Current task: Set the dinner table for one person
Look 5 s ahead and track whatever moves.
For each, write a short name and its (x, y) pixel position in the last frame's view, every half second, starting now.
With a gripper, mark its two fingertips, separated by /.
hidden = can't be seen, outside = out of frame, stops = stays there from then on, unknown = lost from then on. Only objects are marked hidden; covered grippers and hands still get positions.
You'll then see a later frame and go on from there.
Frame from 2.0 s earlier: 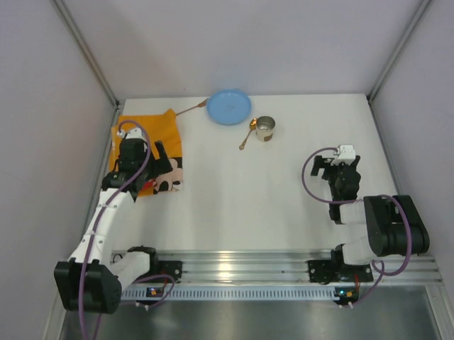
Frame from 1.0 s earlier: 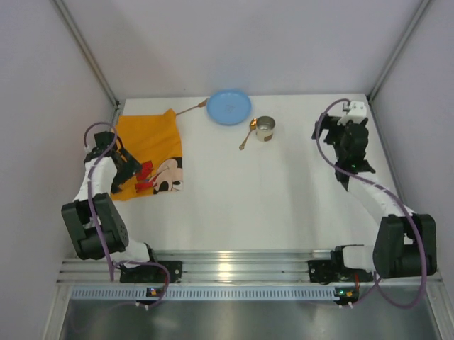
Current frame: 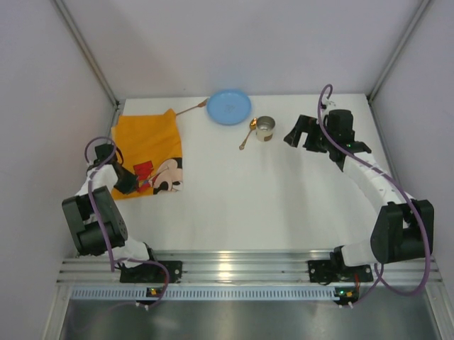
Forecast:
orange Mickey Mouse placemat: (148, 154) (149, 154) (190, 170) (201, 180) (206, 185) (206, 185) (206, 185) (211, 176) (221, 150) (236, 138) (235, 144)
robot's left gripper: (137, 189)/(137, 188) (148, 164)/(148, 164) (258, 178)/(258, 178) (250, 180)/(272, 197) (167, 178)/(191, 171) (160, 209)/(177, 193) (159, 212)/(174, 198) (168, 205)/(168, 205) (150, 151)/(150, 151) (145, 116)/(145, 116) (159, 92)/(159, 92)
robot's right gripper: (285, 139)/(305, 143) (281, 141)/(302, 145) (286, 145)/(307, 147) (286, 162)/(308, 166) (264, 184)/(283, 191) (276, 208)/(297, 219) (269, 204)/(284, 216) (276, 210)/(276, 210) (293, 153)/(293, 153) (329, 111)/(329, 111) (327, 98)/(328, 98)

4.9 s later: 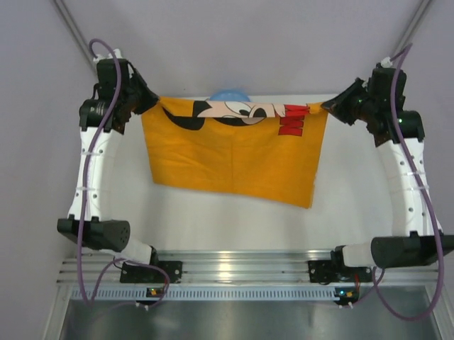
orange Mickey Mouse placemat: (234, 149) (242, 112) (245, 166) (246, 189) (246, 189) (247, 191) (245, 194) stops
robot's left gripper: (156, 98)/(156, 98) (156, 101)/(156, 101) (167, 217)/(188, 202) (171, 188)/(190, 174) (187, 179)/(204, 167) (179, 192)/(198, 182) (170, 182)/(191, 170) (170, 109)/(189, 102) (168, 105)/(180, 94) (170, 112)/(182, 101) (179, 123)/(192, 114)
robot's right gripper: (325, 104)/(325, 104) (336, 118)/(336, 118) (314, 184)/(329, 200) (312, 173)/(329, 190) (307, 154)/(324, 171) (306, 155)/(323, 171) (299, 159)/(316, 175) (296, 165)/(315, 179) (301, 165)/(320, 181) (299, 159)/(318, 175) (298, 158)/(317, 173)

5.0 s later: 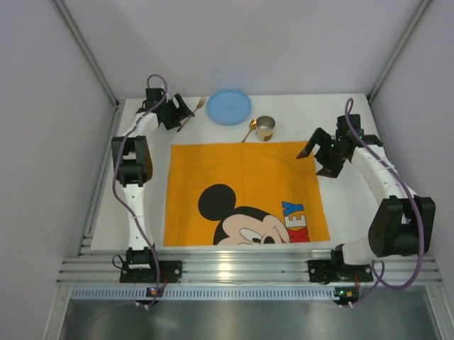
copper fork: (192, 113) (195, 116) (192, 116) (190, 115) (190, 115) (191, 115) (188, 116) (189, 118) (187, 121) (182, 105) (186, 159)
robot's left gripper: (181, 125)/(194, 116) (184, 118)/(200, 114) (190, 121)/(204, 120) (179, 107)/(194, 104) (182, 111)/(196, 109) (186, 117)/(195, 116) (185, 118)/(188, 118) (188, 121)/(188, 121) (188, 128)/(188, 128) (181, 103)/(181, 103) (182, 161)/(182, 161)
robot's right gripper: (298, 158)/(317, 173) (298, 159)/(318, 173) (303, 162)/(324, 175) (302, 163)/(323, 177) (301, 161)/(322, 175) (300, 163)/(321, 176) (297, 166)/(318, 179) (297, 164)/(317, 176) (292, 164)/(312, 176) stops

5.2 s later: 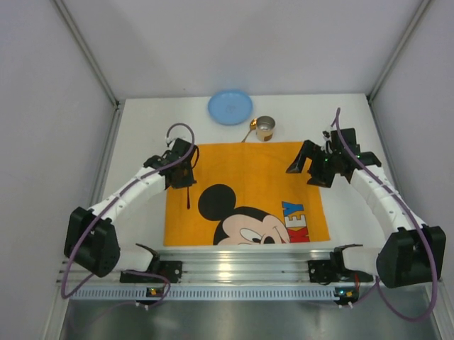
copper fork: (187, 183) (188, 196) (187, 200) stops
blue plate: (230, 107) (230, 107) (230, 107) (230, 107) (229, 106) (227, 105) (217, 116) (235, 181) (239, 199) stops
steel cup: (265, 128) (265, 128) (265, 128) (265, 128) (265, 128) (265, 128) (265, 128) (265, 128) (265, 128) (265, 126) (273, 123)
robot's left gripper: (187, 184)/(187, 184) (188, 197)/(188, 197) (180, 173)/(194, 172) (194, 121)/(206, 117) (203, 119)/(211, 112) (209, 115)/(209, 115) (194, 108)/(194, 108) (214, 179)/(214, 179) (201, 186)/(223, 188) (197, 185)/(219, 188) (205, 154)/(227, 156)
robot's right gripper: (288, 171)/(307, 182) (285, 176)/(304, 185) (285, 174)/(305, 183) (289, 166)/(310, 176) (300, 164)/(322, 174) (300, 165)/(322, 175) (297, 148)/(317, 159) (285, 113)/(303, 124) (260, 124)/(278, 133) (270, 125)/(274, 127) (283, 123)/(283, 123)

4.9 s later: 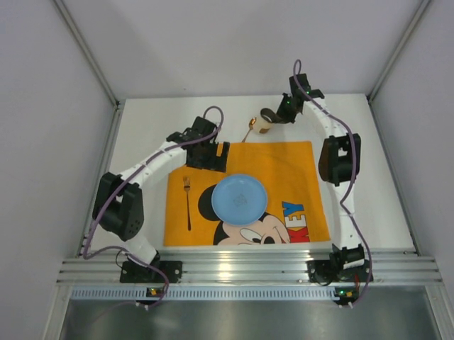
steel cup: (265, 121) (296, 129) (297, 163) stops
gold spoon: (248, 133) (248, 133) (248, 133) (248, 133) (245, 132) (241, 131) (241, 117) (257, 147) (284, 198) (284, 211) (283, 211)
robot's left gripper: (202, 168)/(224, 171) (220, 129)/(241, 130) (231, 123)/(249, 121) (243, 130)/(252, 131) (244, 132)/(246, 133) (241, 131)/(241, 131) (233, 94)/(233, 94) (272, 158)/(272, 158) (283, 203)/(283, 203) (282, 208)/(286, 207) (264, 191)/(284, 191)
robot's right gripper: (274, 122)/(275, 122) (307, 130)/(307, 130) (293, 156)/(314, 161) (297, 155)/(321, 161) (310, 166)/(335, 174) (311, 171)/(336, 179) (305, 166)/(328, 174) (309, 163)/(331, 173) (314, 190)/(337, 200) (315, 201)/(339, 210) (313, 200)/(336, 209)

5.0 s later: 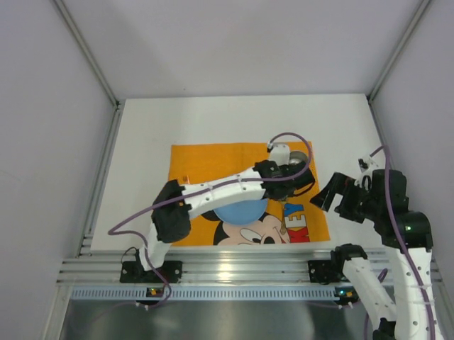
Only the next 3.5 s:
robot's left gripper: (260, 186)/(280, 187) (150, 188)/(172, 186) (146, 173)/(166, 169) (145, 168)/(167, 164) stops
robot's right gripper: (312, 199)/(335, 208) (304, 189)/(325, 194) (300, 181)/(322, 186) (309, 148)/(334, 154) (313, 183)/(338, 182) (315, 163)/(339, 163) stops

